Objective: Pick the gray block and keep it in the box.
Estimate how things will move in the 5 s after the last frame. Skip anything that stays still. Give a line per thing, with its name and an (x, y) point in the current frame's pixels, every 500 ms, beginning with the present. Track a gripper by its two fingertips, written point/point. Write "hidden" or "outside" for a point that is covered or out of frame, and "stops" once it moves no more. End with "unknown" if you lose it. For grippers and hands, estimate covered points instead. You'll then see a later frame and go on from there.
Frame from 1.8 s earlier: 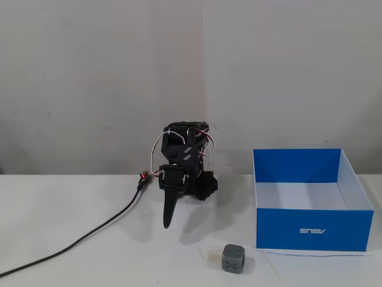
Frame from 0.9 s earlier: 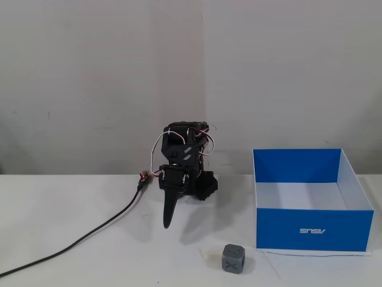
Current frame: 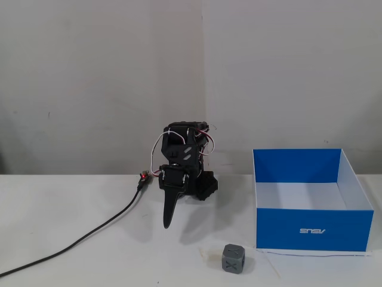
gripper: (170, 229)/(170, 229) (173, 230)/(173, 230) (173, 220)/(173, 220) (184, 205)/(184, 205) (192, 217)/(192, 217) (217, 216)/(211, 223) (235, 223)/(228, 240) (239, 234)/(230, 255) (240, 248)/(231, 272) (238, 258)/(229, 281) (239, 261)/(234, 276)

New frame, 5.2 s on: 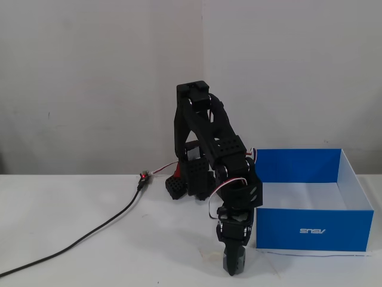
gray block: (234, 260) (233, 243) (257, 199) (286, 174) hidden hidden hidden hidden hidden hidden hidden
gripper: (239, 261)/(235, 272) (232, 254)/(228, 264) (259, 206)/(264, 210) (294, 174)/(306, 175) (301, 163)/(327, 162) (277, 181)/(281, 181) (207, 209)/(207, 209) (168, 229)/(168, 229) (172, 230)/(172, 230) (176, 231)/(176, 231) (175, 231)/(175, 231)

